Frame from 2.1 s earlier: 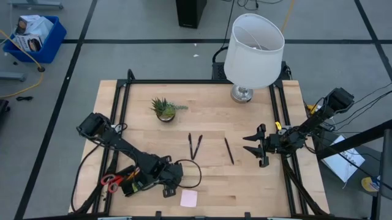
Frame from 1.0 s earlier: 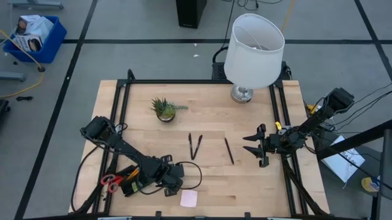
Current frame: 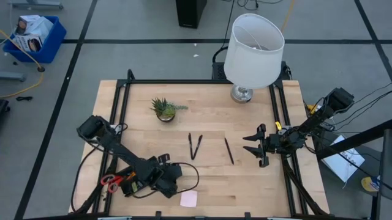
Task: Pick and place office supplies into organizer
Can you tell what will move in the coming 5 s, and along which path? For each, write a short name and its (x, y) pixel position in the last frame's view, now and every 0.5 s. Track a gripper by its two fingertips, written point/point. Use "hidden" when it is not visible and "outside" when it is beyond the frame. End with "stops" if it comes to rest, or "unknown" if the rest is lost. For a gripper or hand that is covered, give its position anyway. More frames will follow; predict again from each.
robot's left gripper: (177, 170)/(178, 176) (168, 170)/(169, 178) (147, 177)/(147, 185) (140, 178)/(138, 186) (138, 178)/(136, 186) (131, 186)/(128, 193) (129, 184)/(125, 191) (129, 181)/(125, 188) (129, 179)/(126, 187) (131, 177)/(128, 185) (131, 176)/(128, 186)

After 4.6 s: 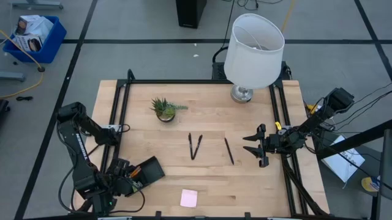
robot's left gripper: (131, 177)/(128, 185) (132, 176)/(128, 186) (148, 173)/(147, 184) (152, 176)/(149, 186) (156, 171)/(153, 182) (179, 158)/(180, 169) (193, 139)/(199, 145) (192, 140)/(199, 142) (187, 140)/(195, 139) (186, 140)/(193, 140) (182, 138)/(190, 138)

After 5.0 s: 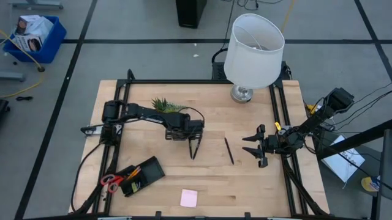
black pen with clip: (190, 146) (189, 146) (188, 146) (188, 146) (188, 146) (188, 146) (189, 147) (178, 158) (165, 169) (152, 170) (140, 171)
robot's left gripper: (182, 138)/(190, 138) (185, 137)/(193, 138) (184, 138)/(192, 138) (186, 138)/(189, 139) (187, 138)/(189, 138) (187, 138)/(189, 138) (189, 137)/(191, 137) (186, 144)/(188, 144) (172, 156)/(173, 158) (154, 162)/(155, 164) (145, 156)/(145, 158)

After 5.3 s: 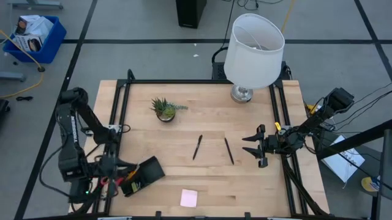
robot's left gripper: (138, 165)/(138, 167) (130, 174)/(130, 177) (127, 172)/(127, 174) (131, 167)/(130, 170) (130, 166)/(127, 177) (146, 149)/(147, 159) (172, 139)/(175, 145) (182, 140)/(186, 144) (195, 139)/(201, 143) stops

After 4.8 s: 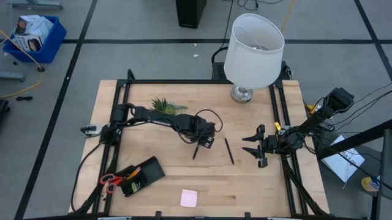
second black pen: (198, 147) (198, 147) (198, 147) (197, 147) (196, 145) (195, 144) (194, 146) hidden hidden (135, 169) (135, 169)
robot's left gripper: (196, 136)/(203, 140) (198, 136)/(205, 141) (196, 134)/(203, 139) (195, 134)/(202, 139) (197, 136)/(199, 137) (196, 137)/(198, 138) (199, 138)/(200, 139) (191, 148)/(192, 150) (164, 162)/(164, 164) (145, 169)/(145, 172) (139, 163)/(138, 165)

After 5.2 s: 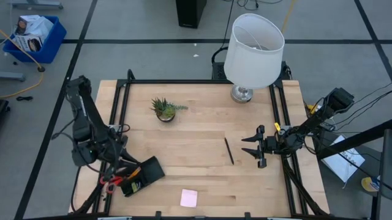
robot's left gripper: (139, 163)/(138, 165) (141, 165)/(140, 167) (139, 170)/(138, 172) (141, 166)/(137, 176) (142, 166)/(135, 179) (143, 165)/(135, 178) (164, 158)/(163, 169) (172, 173)/(171, 187) (174, 170)/(175, 183) (165, 169)/(166, 181) (155, 162)/(158, 173)

